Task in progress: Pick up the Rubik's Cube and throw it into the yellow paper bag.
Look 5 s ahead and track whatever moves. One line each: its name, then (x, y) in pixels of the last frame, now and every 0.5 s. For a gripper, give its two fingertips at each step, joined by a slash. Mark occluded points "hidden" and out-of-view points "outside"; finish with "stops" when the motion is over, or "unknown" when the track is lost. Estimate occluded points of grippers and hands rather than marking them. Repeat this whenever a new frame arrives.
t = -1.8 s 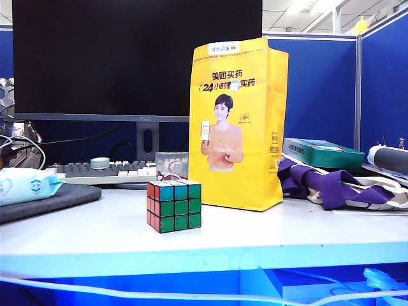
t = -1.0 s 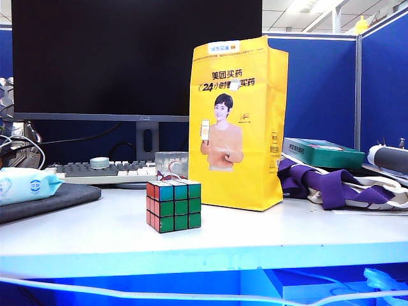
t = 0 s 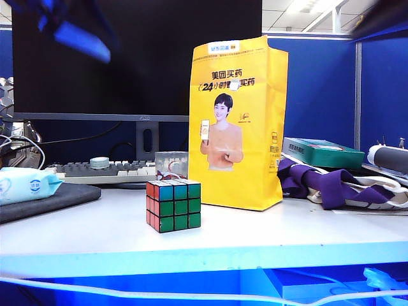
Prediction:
Rubik's Cube: (174, 206) (174, 206) (174, 206) (174, 206) (178, 206) (186, 165) (200, 73) (216, 3) (222, 8) (229, 14) hidden
yellow paper bag: (238, 124) (238, 124) (238, 124) (238, 124) (238, 124) (238, 124) (238, 124) (238, 124) (238, 124) (238, 124) (251, 128)
robot's left gripper: (116, 67)/(126, 60) (138, 149)/(155, 159) (178, 146)/(202, 145) (169, 180)/(192, 183) (167, 222)/(189, 229) (181, 217)/(195, 222) (192, 63)/(207, 62) (226, 10)/(240, 6) (220, 15)/(235, 6) (237, 32)/(251, 24) (237, 30)/(259, 13)
robot's right gripper: (349, 34)/(349, 34) (305, 75)/(305, 75) (307, 86)/(307, 86) (304, 84)/(304, 84) (301, 82)/(301, 82) (303, 86)/(303, 86) (292, 55)/(292, 55) outside outside outside outside

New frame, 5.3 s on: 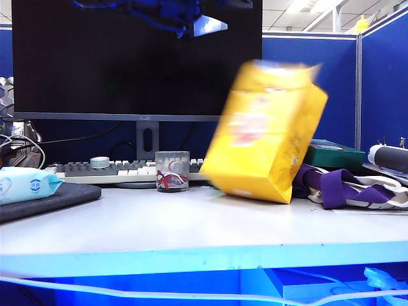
robot's left gripper: (235, 29)/(258, 10) outside outside outside outside outside outside outside outside outside outside

